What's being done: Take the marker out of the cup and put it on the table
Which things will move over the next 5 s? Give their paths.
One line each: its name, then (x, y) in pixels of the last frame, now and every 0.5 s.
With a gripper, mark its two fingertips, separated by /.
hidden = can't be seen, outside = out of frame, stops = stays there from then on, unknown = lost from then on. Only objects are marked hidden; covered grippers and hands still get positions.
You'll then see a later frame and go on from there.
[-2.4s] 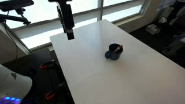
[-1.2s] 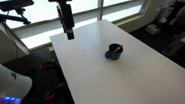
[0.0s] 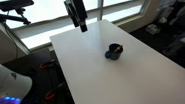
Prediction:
gripper: (85, 31)/(77, 27) (105, 26)/(96, 21) (108, 27)/(99, 22) (109, 33)/(101, 26) (114, 40)/(107, 32) (123, 44)/(114, 37) (124, 43)/(116, 36) (122, 45)/(114, 38) (127, 47)/(120, 40) (123, 51)/(118, 43) (122, 52)/(117, 43)

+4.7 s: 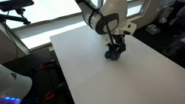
brown and white marker: (117, 50) (117, 50) (116, 49) (116, 49) (116, 49) (118, 47) (127, 40) (140, 33) (143, 45) (131, 62) (121, 67)
gripper: (122, 51)/(117, 43) (122, 52)/(117, 44) (122, 51)/(120, 47) (121, 49)/(120, 47) (121, 48)/(119, 46) (124, 45)/(122, 44) (132, 39)/(130, 38) (147, 25)/(145, 23) (162, 41)/(159, 39) (137, 65)/(135, 62) (129, 67)/(128, 65)

